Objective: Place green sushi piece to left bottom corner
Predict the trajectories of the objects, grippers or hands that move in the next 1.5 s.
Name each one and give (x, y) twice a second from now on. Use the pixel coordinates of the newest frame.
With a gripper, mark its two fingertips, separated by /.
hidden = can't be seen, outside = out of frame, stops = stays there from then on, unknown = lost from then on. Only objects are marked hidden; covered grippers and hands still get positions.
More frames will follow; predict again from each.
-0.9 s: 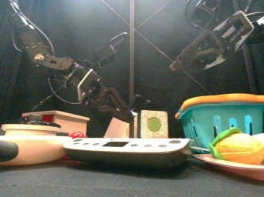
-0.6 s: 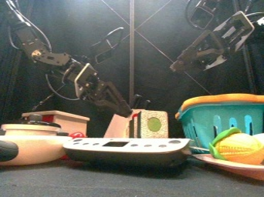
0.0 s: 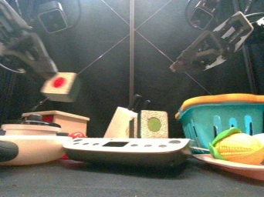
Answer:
right gripper: (173, 71)/(170, 68) (172, 75)/(170, 72) (171, 80)/(169, 76) (171, 80)/(169, 76)

